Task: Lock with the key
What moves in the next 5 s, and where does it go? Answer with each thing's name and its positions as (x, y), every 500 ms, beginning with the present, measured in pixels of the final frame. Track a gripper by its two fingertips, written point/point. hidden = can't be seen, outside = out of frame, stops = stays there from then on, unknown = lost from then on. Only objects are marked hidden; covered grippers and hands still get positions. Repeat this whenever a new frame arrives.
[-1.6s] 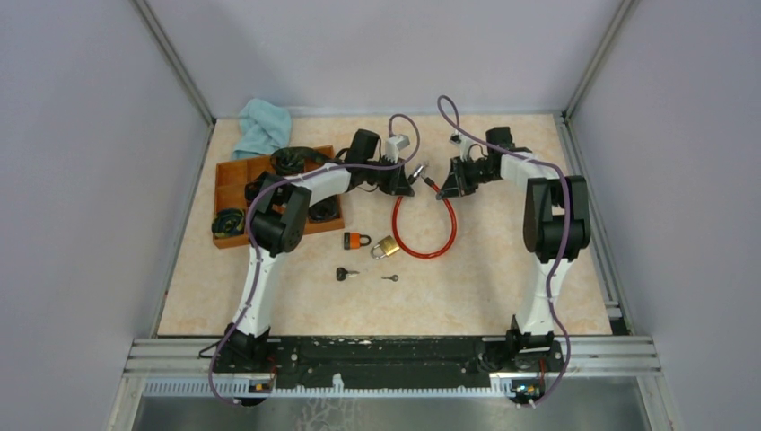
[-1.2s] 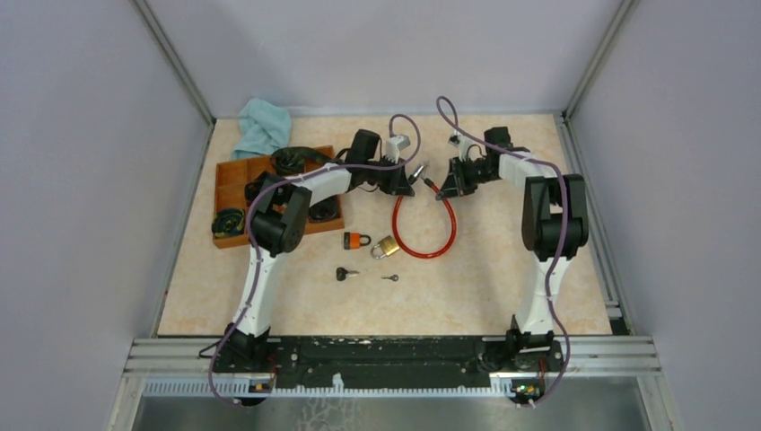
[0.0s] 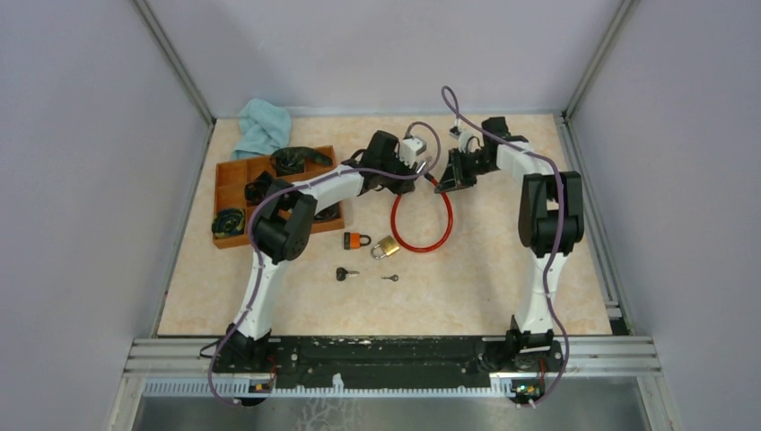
red cable lock: (422, 210) (420, 205) (416, 200) (413, 195) (414, 191) (416, 191) (415, 188) stops
bunch of silver keys: (428, 160) (429, 155) (428, 147) (428, 141) (426, 135) (426, 134) (428, 133) (426, 130) (425, 128) (422, 126) (418, 134)
robot's left gripper: (413, 188)/(414, 189) (413, 181)/(414, 183) (411, 175)/(413, 176) (409, 171)/(411, 172) (414, 162)/(416, 165) (415, 167)/(417, 170) (414, 163)/(415, 166) (407, 157)/(408, 160) (408, 157)/(409, 160) (407, 157)/(410, 164) (407, 168)/(408, 171)
robot's right gripper: (435, 191)/(436, 191) (436, 187)/(438, 187) (432, 182)/(434, 182) (432, 179)/(433, 179) (432, 175)/(433, 175) (431, 180)/(432, 179) (433, 177)/(434, 176) (433, 168)/(434, 168) (430, 166)/(431, 166) stops

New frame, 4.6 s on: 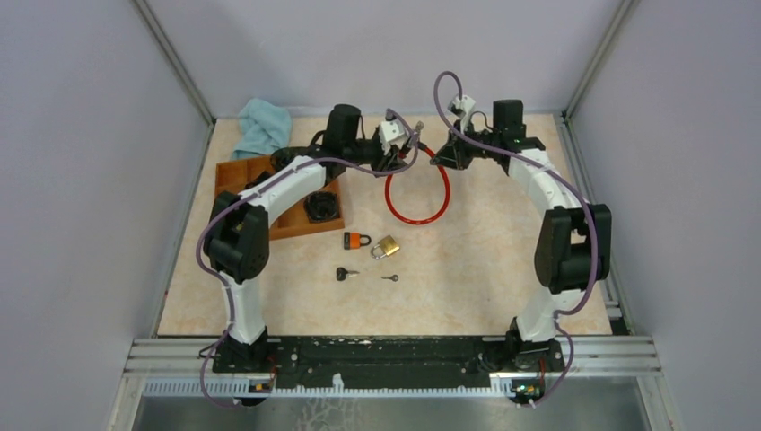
red cable lock: (417, 181) (419, 184) (412, 191) (406, 197) stops
bunch of silver keys: (420, 126) (418, 136) (414, 148) (414, 158) (422, 163) (428, 166) stops
robot's left gripper: (408, 159)/(410, 167) (408, 168)/(408, 171) (404, 170)/(404, 173) (397, 178)/(397, 181) (401, 179)/(402, 182) (406, 183)/(407, 186) stops
robot's right gripper: (430, 160)/(431, 158) (428, 165)/(429, 163) (425, 173)/(426, 171) (419, 183)/(420, 181) (422, 187)/(424, 183) (421, 192)/(426, 181) (431, 192)/(439, 178) (432, 159)/(438, 153) (426, 163)/(430, 159) stops

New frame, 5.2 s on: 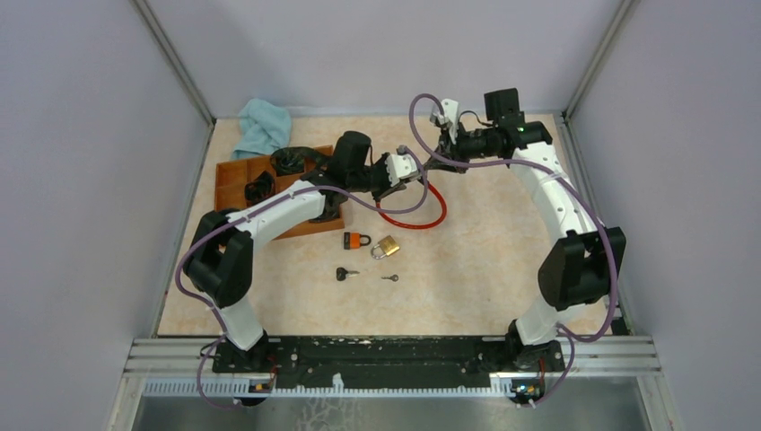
red cable lock: (411, 200) (411, 200) (411, 200) (411, 200) (411, 200) (411, 201) (410, 201) (410, 200) (419, 183) (435, 187) (450, 208)
bunch of silver keys: (428, 166) (425, 166) (424, 166) (423, 167) (426, 168) (428, 168) (434, 164) (448, 153) (466, 161) (476, 175) (477, 193)
robot's left gripper: (406, 184)/(406, 187) (404, 187)/(404, 190) (404, 188)/(404, 191) (404, 187)/(404, 190) (404, 186)/(405, 189) (403, 187)/(404, 190) (401, 189)/(402, 192) (401, 185)/(402, 188) (398, 164)/(400, 166) (418, 172)/(420, 173) (433, 191)/(434, 192)
robot's right gripper: (426, 165)/(426, 164) (423, 165)/(423, 163) (423, 166)/(423, 164) (425, 166)/(424, 164) (427, 166)/(427, 164) (429, 166)/(429, 165) (435, 161)/(435, 160) (449, 148)/(450, 147) (472, 151)/(473, 150) (481, 168)/(482, 167) (478, 190)/(479, 189)

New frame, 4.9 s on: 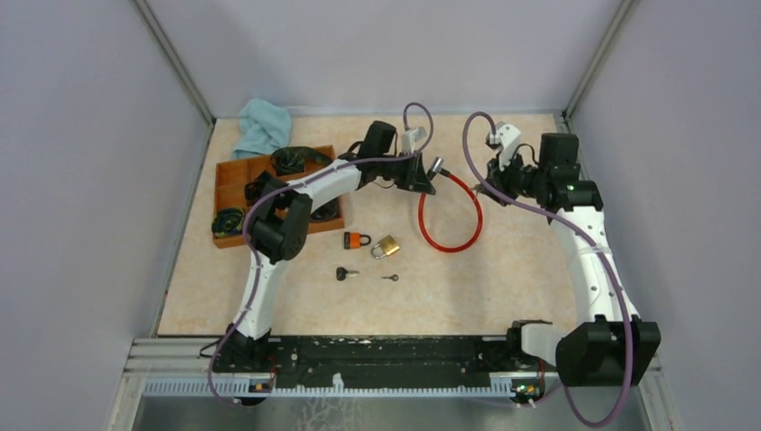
bunch of silver keys: (478, 189) (469, 214) (463, 225) (453, 244) (445, 270) (444, 277) stops
robot's left gripper: (432, 191)/(434, 191) (427, 196)/(431, 197) (415, 189)/(424, 196) (382, 155)/(402, 176) (341, 136)/(368, 157) (317, 144)/(345, 163) (295, 157)/(326, 175) (261, 165)/(295, 178) (256, 175)/(290, 188) (261, 175)/(294, 190) (264, 179)/(296, 195)
robot's right gripper: (479, 187)/(480, 186) (472, 210)/(473, 209) (468, 217)/(468, 216) (456, 237)/(456, 236) (444, 271)/(444, 270) (448, 275)/(450, 270) (449, 263)/(465, 239) (466, 205)/(499, 188) (475, 190)/(513, 177) (479, 190)/(518, 174) (483, 190)/(522, 175)

